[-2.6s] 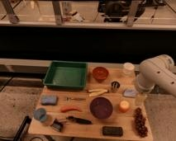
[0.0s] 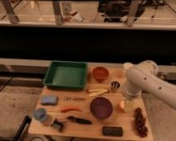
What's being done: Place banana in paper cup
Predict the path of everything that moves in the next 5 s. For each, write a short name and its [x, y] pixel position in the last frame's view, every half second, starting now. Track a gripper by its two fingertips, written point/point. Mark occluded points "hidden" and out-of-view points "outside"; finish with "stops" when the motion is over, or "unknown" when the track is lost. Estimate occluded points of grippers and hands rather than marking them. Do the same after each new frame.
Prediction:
robot's right gripper: [127, 109]/[121, 88] [125, 114]/[119, 94] [121, 118]/[115, 98] [117, 117]/[111, 97] [109, 108]/[101, 90] [108, 100]/[100, 83] [104, 97]/[97, 80] [100, 94]/[94, 77] [98, 92]/[92, 75] [96, 92]/[92, 76] [96, 93]/[91, 77]

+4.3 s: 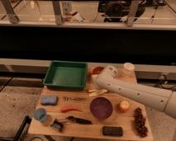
robot's right gripper: [97, 92]/[92, 75] [96, 93]/[91, 77] [96, 94]/[92, 78] [99, 95]/[95, 80] [100, 96]/[97, 82] [101, 94]/[99, 85] [103, 94]/[101, 85] [105, 93]/[104, 87] [104, 96]/[102, 84] [103, 90]/[102, 87] [101, 91]/[100, 86]

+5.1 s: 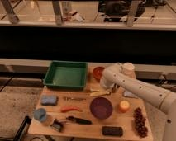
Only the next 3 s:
yellow banana: [100, 92] [100, 92] [100, 92] [100, 92] [100, 92] [100, 90] [100, 89]
robot's right gripper: [101, 92]/[100, 86] [102, 97]/[97, 82] [102, 97]/[97, 82] [103, 98]/[98, 83] [103, 97]/[99, 85] [101, 91]/[100, 88] [101, 86]/[101, 85]

